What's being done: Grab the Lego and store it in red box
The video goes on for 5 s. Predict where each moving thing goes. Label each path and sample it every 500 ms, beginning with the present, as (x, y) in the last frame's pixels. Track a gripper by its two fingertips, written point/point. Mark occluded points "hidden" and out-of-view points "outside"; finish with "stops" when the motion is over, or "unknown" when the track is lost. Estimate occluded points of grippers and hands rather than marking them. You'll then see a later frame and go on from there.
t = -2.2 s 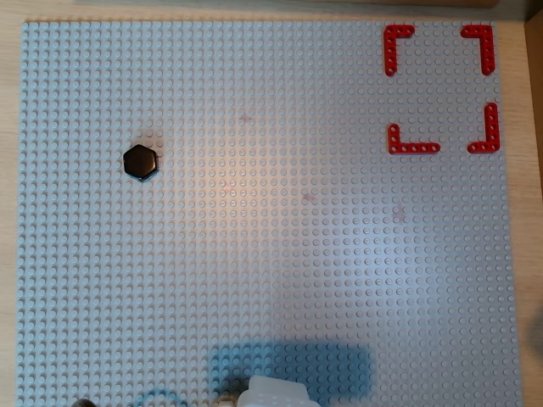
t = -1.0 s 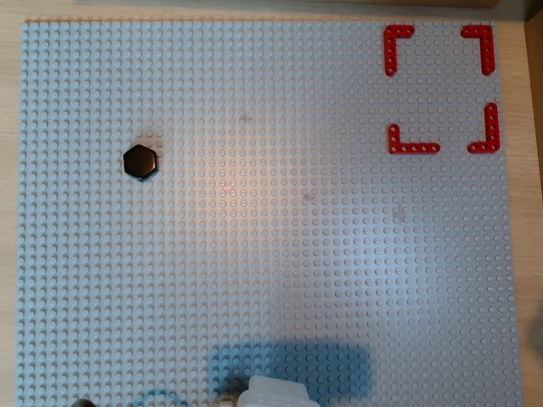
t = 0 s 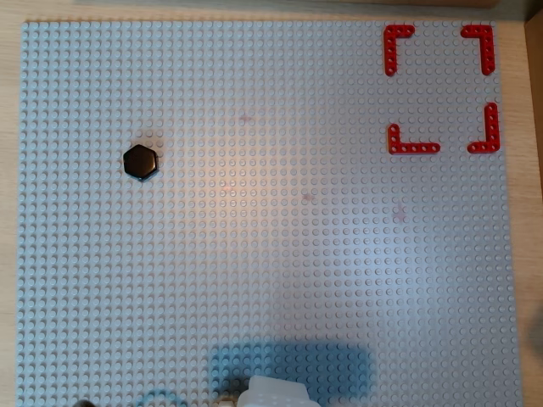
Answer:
white robot gripper: outside outside (163, 214)/(179, 206) (147, 192)/(171, 180) (132, 171)/(164, 153) (116, 150)/(156, 127) (109, 162)/(151, 136) (102, 174)/(146, 144) (104, 176)/(148, 145) (111, 175)/(151, 145) (122, 173)/(155, 152)

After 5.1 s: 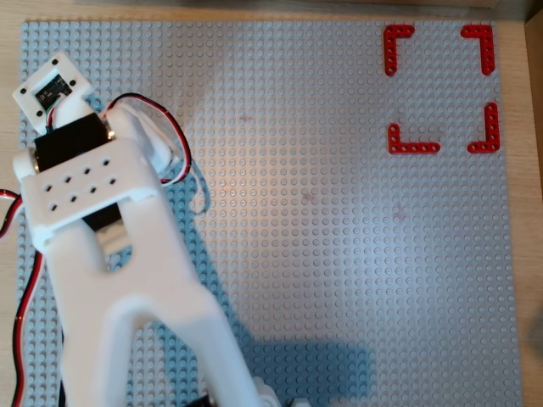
white robot gripper: (125, 173)/(156, 153) (126, 172)/(156, 153) (182, 136)/(220, 117) (238, 100)/(284, 81) (390, 107)/(436, 100) (447, 135)/(491, 135) (442, 177)/(482, 182) (425, 210)/(461, 218) (411, 223)/(445, 233) (400, 224)/(434, 233) (398, 222)/(432, 232)

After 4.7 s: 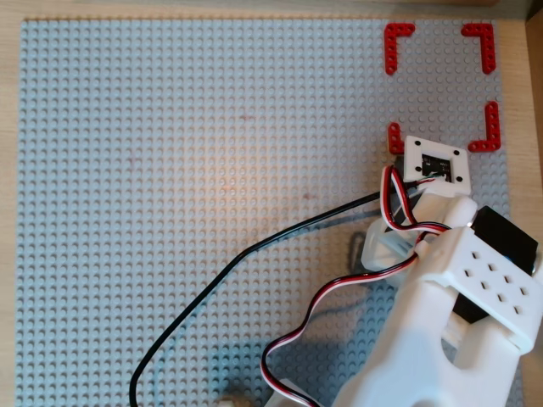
white robot gripper: (395, 224)/(429, 233) (400, 221)/(434, 232) (405, 192)/(439, 202) (409, 144)/(445, 154) (414, 97)/(451, 105) (382, 95)/(421, 101) (362, 93)/(402, 98) (362, 91)/(399, 97) (361, 89)/(396, 95) (374, 86)/(413, 92) (379, 85)/(424, 92)

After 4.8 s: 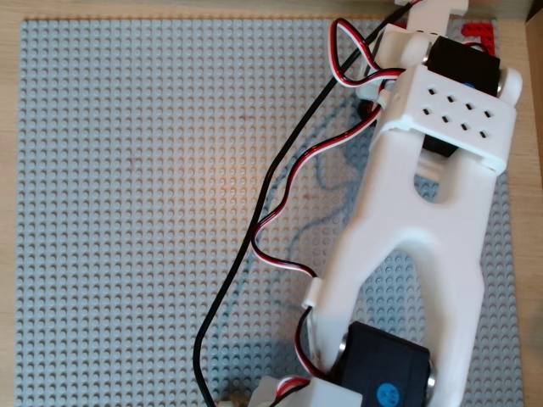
black hexagonal Lego piece: (373, 109) (373, 109) (373, 109) hidden hidden hidden hidden (456, 128) stops
white robot gripper: (383, 83)/(427, 89) (375, 88)/(419, 96) (364, 92)/(408, 100) (354, 94)/(396, 100) (357, 97)/(393, 104) (383, 92)/(418, 102) (418, 88)/(454, 102) (441, 93)/(481, 110) outside outside outside

